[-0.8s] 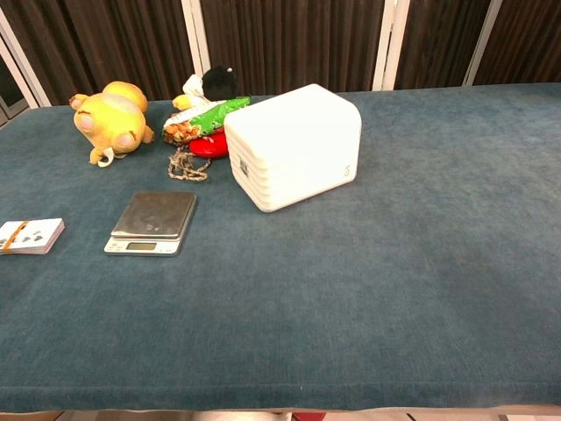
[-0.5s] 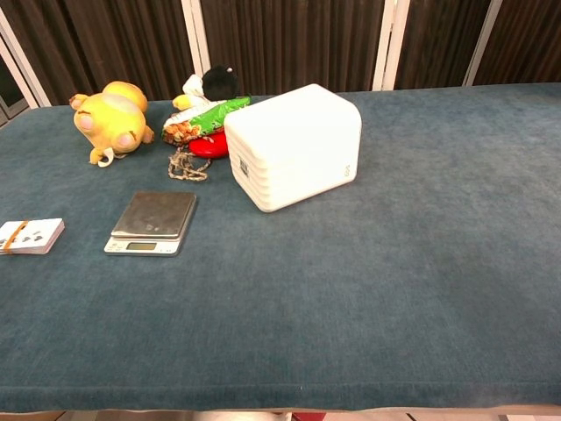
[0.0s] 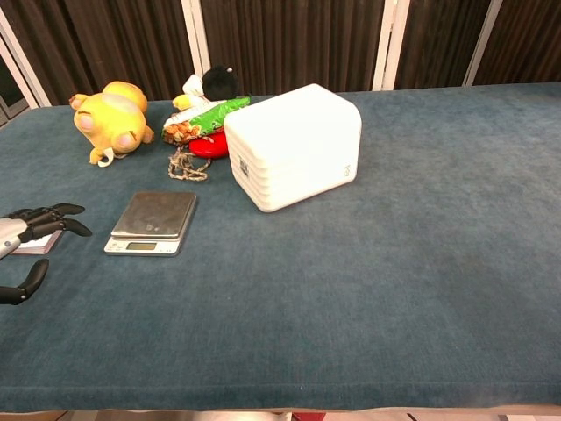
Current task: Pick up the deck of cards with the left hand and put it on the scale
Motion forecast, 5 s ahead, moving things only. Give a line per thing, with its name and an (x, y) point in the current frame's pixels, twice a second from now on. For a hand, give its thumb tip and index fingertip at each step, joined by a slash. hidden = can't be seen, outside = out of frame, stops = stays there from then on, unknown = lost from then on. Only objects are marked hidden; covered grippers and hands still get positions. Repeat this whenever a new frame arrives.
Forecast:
deck of playing cards: (27, 237) (27, 237) (27, 237) (27, 237) (27, 237) (27, 237) (27, 237) (27, 237) (25, 238) (19, 233) (17, 215)
left robot hand: (45, 261)/(90, 234) (67, 258)/(110, 234) (70, 264)/(112, 240) (73, 269)/(114, 245) (75, 270)/(117, 246) (75, 271)/(117, 246) (67, 257)/(104, 206) (35, 260)/(69, 203) (26, 258)/(55, 220) (22, 249)/(46, 219) (23, 231)/(45, 201)

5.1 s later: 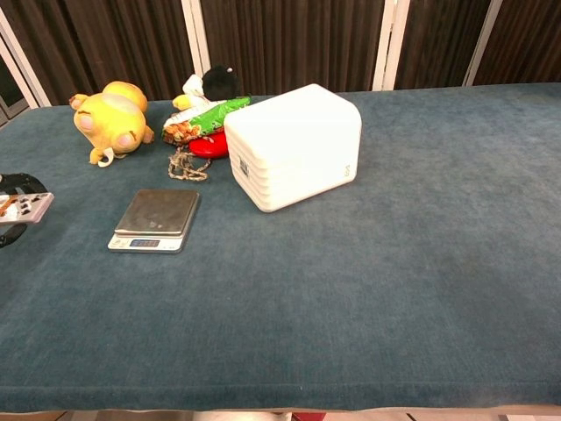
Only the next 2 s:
deck of playing cards: (18, 209) (117, 189) (138, 200) stops
left robot hand: (25, 225)/(46, 195) (124, 207)/(144, 175) (140, 220)/(164, 187) (77, 210)/(104, 148) (39, 203)/(67, 125)

